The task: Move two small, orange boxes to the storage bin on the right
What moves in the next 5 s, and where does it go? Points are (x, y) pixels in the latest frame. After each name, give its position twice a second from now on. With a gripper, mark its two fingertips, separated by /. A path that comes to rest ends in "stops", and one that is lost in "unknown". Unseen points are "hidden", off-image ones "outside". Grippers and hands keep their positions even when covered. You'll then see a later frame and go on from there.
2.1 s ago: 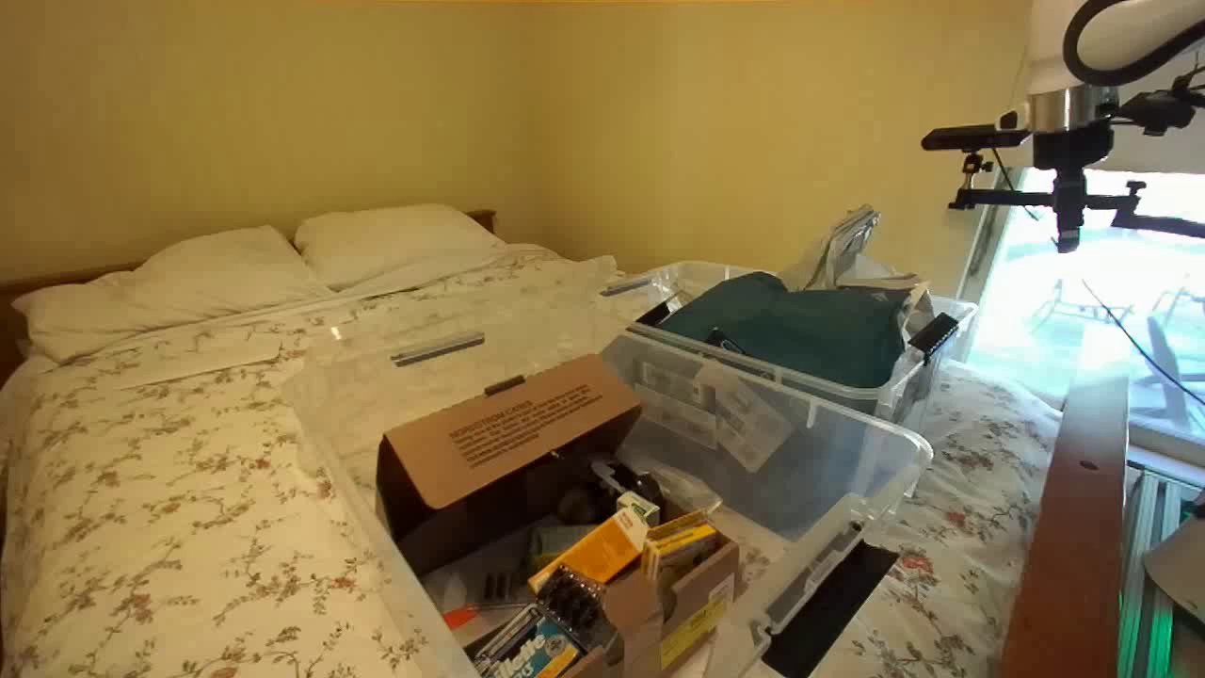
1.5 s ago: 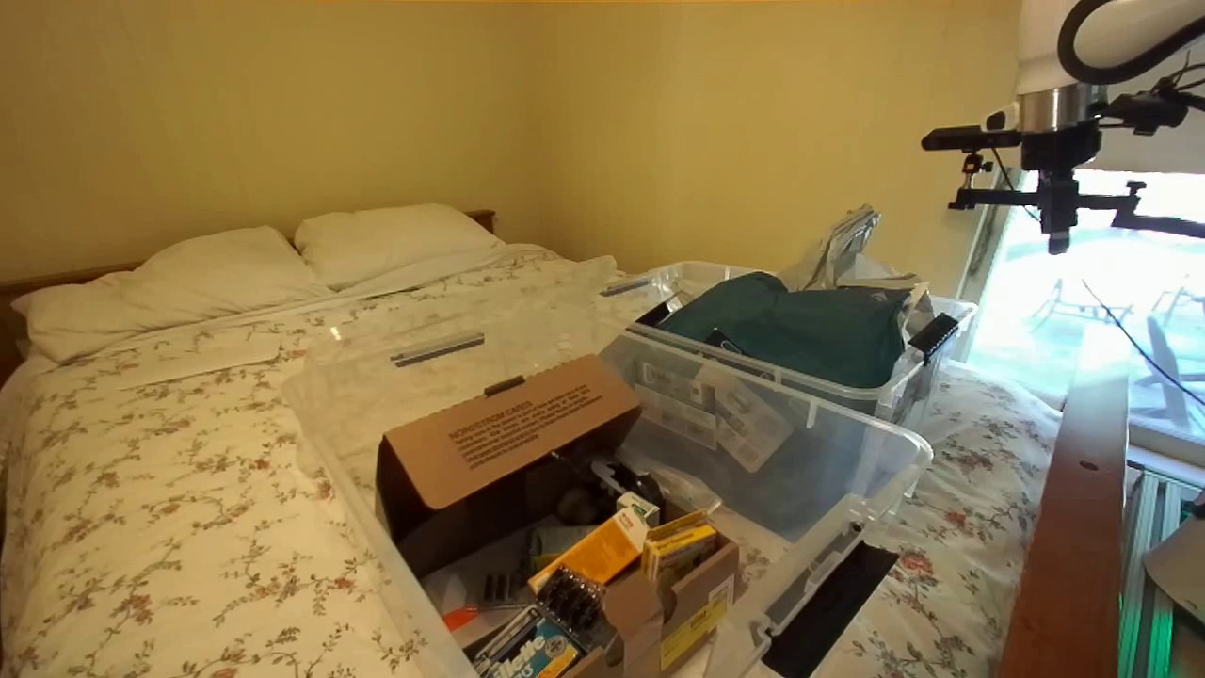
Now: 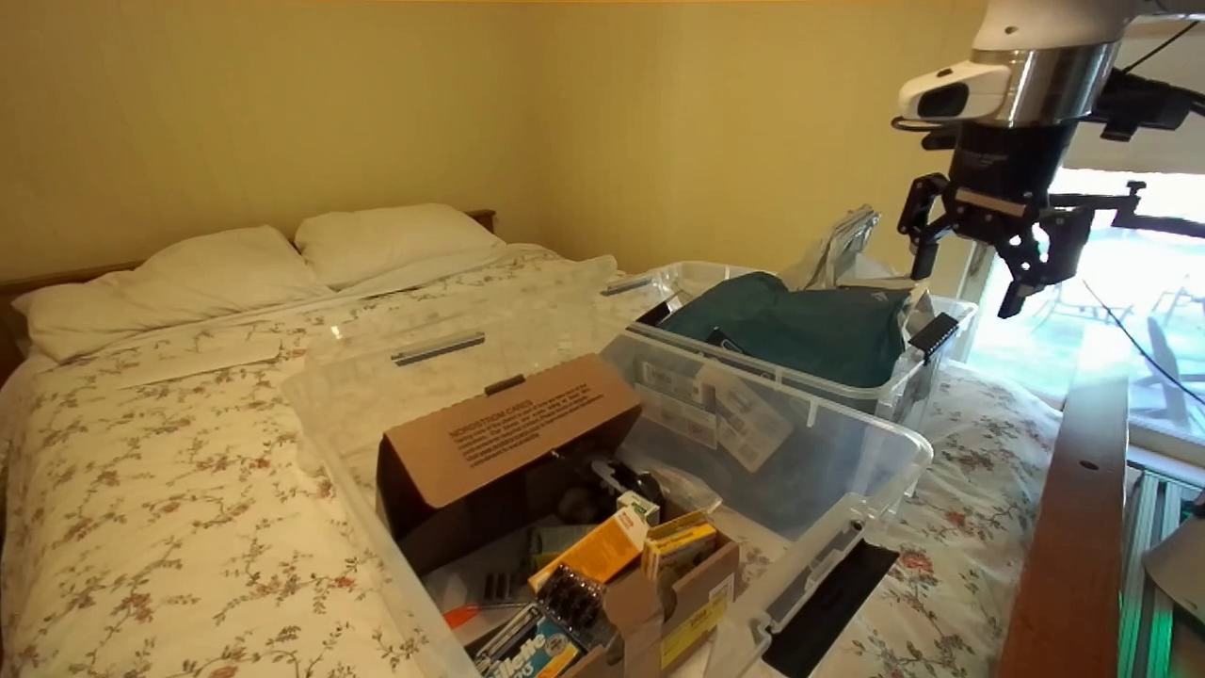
gripper: (919, 276)/(998, 311) (816, 301)/(906, 358) (704, 444)/(824, 516) (581, 453)/(679, 492) (577, 431)/(661, 468) (609, 458)/(682, 496) (634, 496)/(699, 541) (643, 515)/(678, 546) (650, 484)/(685, 515) (661, 508)/(695, 536) (674, 532)/(690, 546)

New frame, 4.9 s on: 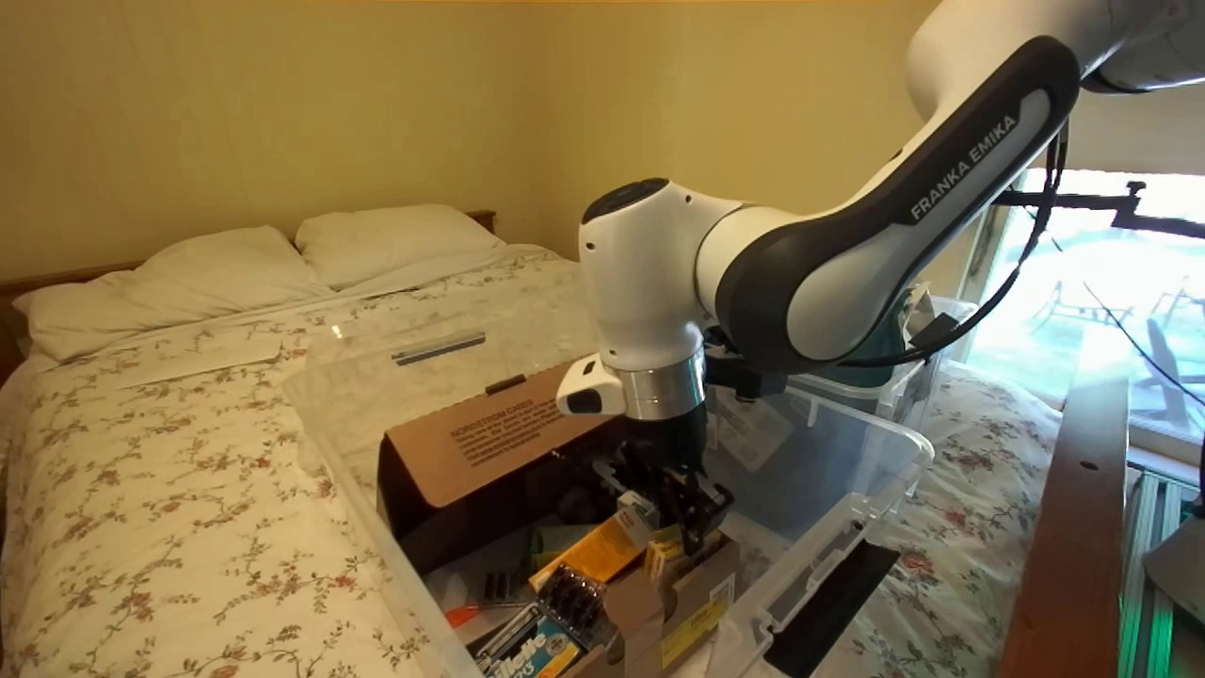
yellow-orange bandage box: (678, 569) (656, 533) (640, 388) (683, 274) (760, 265) (831, 274) (847, 280) (831, 305) (818, 339) (833, 359) (832, 431)
gripper: (672, 530)/(692, 546) (659, 511)/(664, 515) (649, 348)/(651, 350) (687, 227)/(688, 229) (763, 242)/(763, 244) (848, 271)/(849, 273) (842, 216)/(843, 218) (823, 296)/(824, 298) (814, 309)/(815, 311) (839, 326)/(839, 328) (829, 396)/(829, 403)

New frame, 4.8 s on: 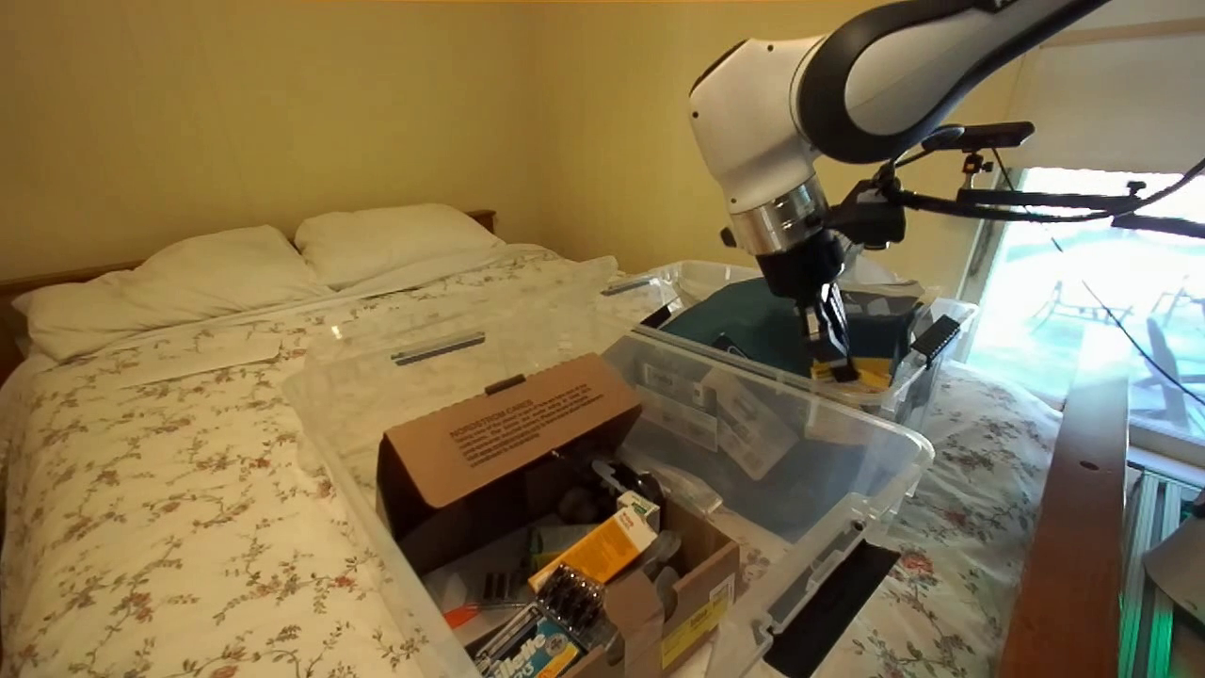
yellow-orange bandage box: (847, 399) (812, 472) stops
gripper: (844, 376)/(844, 378) (802, 369)/(799, 389) (745, 280)/(751, 331) (602, 401)/(622, 480) (527, 510)/(562, 575) (575, 471)/(614, 513) (581, 470)/(620, 511) (599, 510)/(639, 554) (603, 515)/(632, 548) (604, 507)/(612, 517) (588, 420)/(593, 427)

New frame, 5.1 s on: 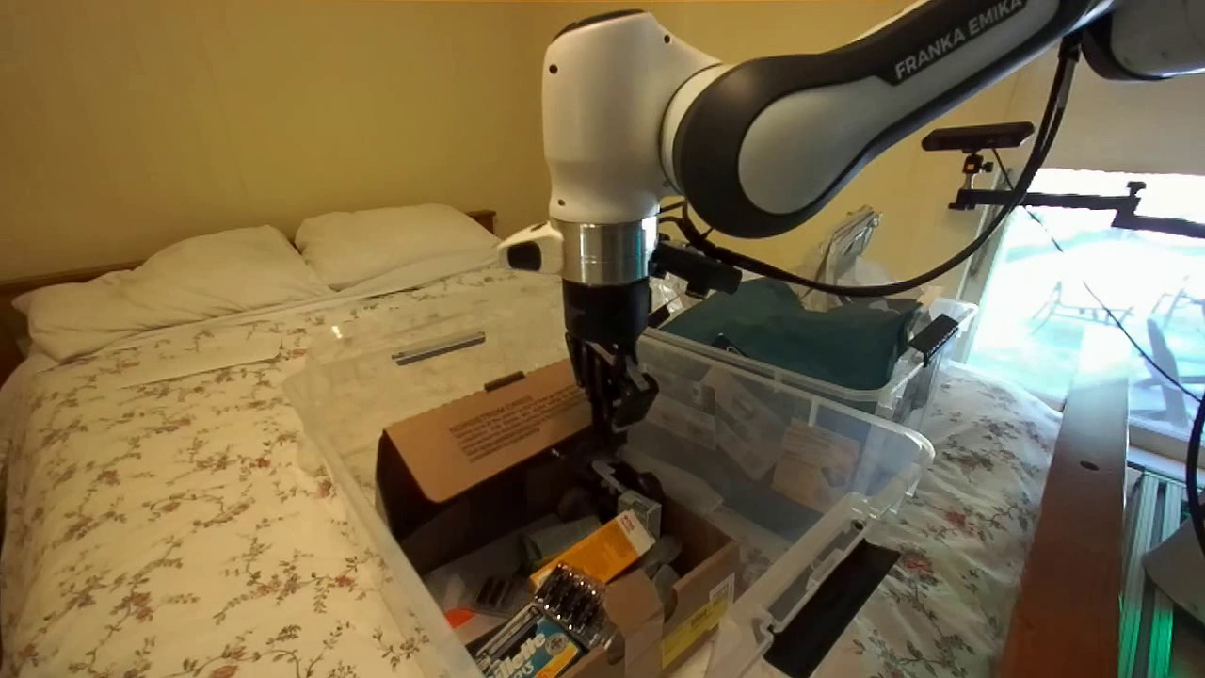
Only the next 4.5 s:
long orange box with white end: (593, 557) (593, 557) (593, 558) (590, 559) (587, 559) (579, 543) (616, 441) (708, 328) (763, 314) (791, 377)
gripper: (601, 428)/(613, 441) (610, 474)/(644, 517) (607, 470)/(645, 524) (613, 503)/(645, 561) (607, 512)/(630, 556) (608, 513)/(624, 544) (656, 398)/(673, 429) (752, 291)/(760, 324) (805, 279)/(800, 307) (813, 288)/(796, 329)

